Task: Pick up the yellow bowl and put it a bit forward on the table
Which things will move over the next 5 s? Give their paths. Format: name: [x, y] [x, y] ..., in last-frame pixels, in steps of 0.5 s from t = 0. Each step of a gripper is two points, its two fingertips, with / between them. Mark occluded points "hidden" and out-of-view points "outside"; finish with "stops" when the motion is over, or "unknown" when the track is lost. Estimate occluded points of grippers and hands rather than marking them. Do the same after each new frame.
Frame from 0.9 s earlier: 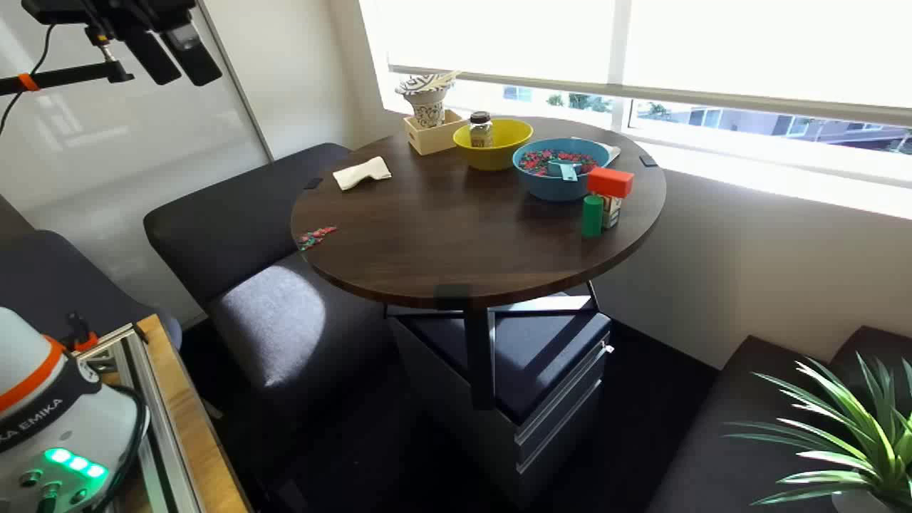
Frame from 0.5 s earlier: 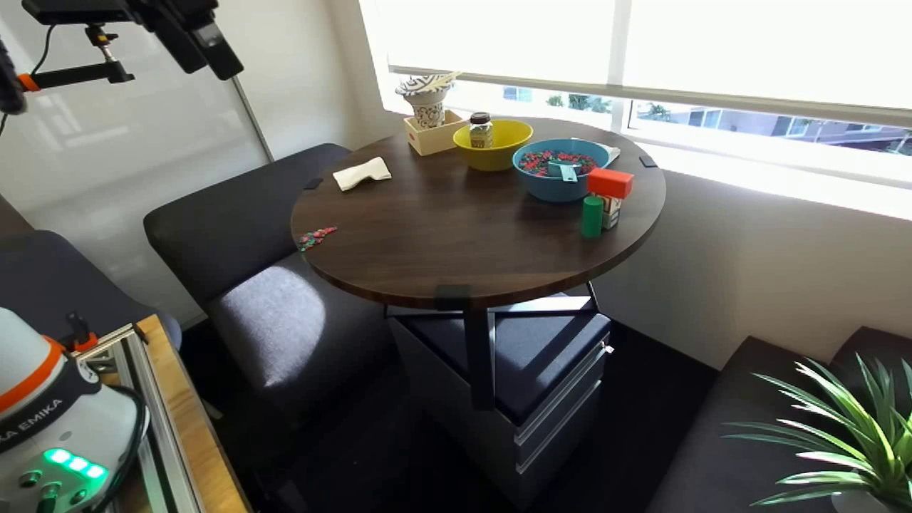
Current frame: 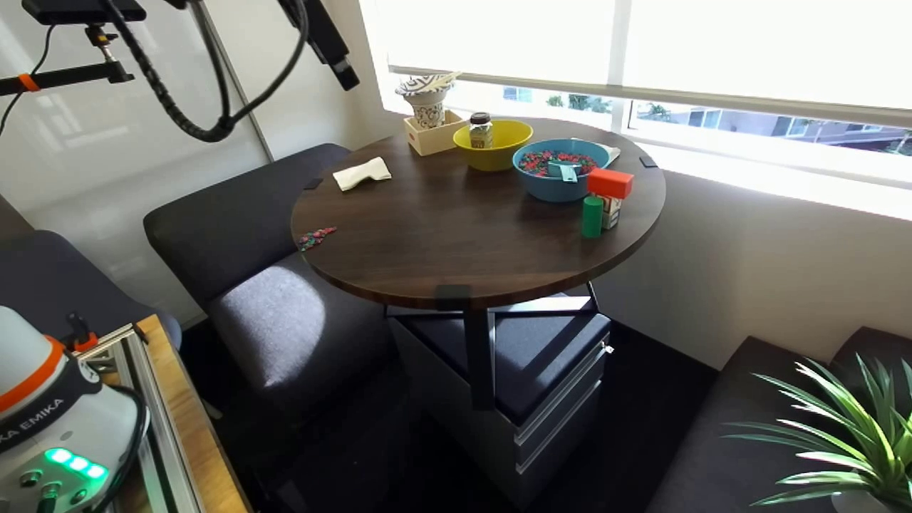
yellow bowl: [493, 145] [493, 145] [493, 145] [493, 145] [493, 145] [493, 145] [493, 145] [493, 145] [496, 144] [509, 139] [514, 124]
gripper: [353, 86]/[331, 63] [388, 90]/[370, 65] [386, 113]/[376, 84] [408, 149]/[407, 123] [412, 144]/[415, 117] [438, 145]/[453, 118] [461, 159]/[480, 133] [471, 167]/[485, 150] [483, 160]/[486, 157] [489, 151]/[490, 150] [495, 135]/[496, 133]

